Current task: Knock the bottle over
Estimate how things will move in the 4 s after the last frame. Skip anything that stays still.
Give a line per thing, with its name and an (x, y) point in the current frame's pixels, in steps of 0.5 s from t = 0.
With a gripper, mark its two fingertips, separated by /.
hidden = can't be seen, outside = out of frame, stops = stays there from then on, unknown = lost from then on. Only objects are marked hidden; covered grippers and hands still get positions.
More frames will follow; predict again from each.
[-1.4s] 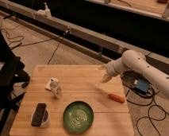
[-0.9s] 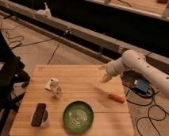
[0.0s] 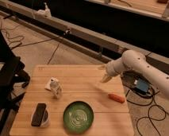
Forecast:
clear plastic bottle: (56, 89) (56, 89) (56, 89) (56, 89) (56, 89) (55, 89) (53, 89) (51, 90) (34, 89)
robot's right gripper: (101, 83)/(99, 69) (100, 79)/(100, 73) (100, 76)/(100, 75) (88, 79)/(88, 78) (73, 83)/(73, 83) (62, 88)/(61, 87) (58, 87)/(58, 87) (57, 89)/(56, 88) (54, 91)/(53, 90)

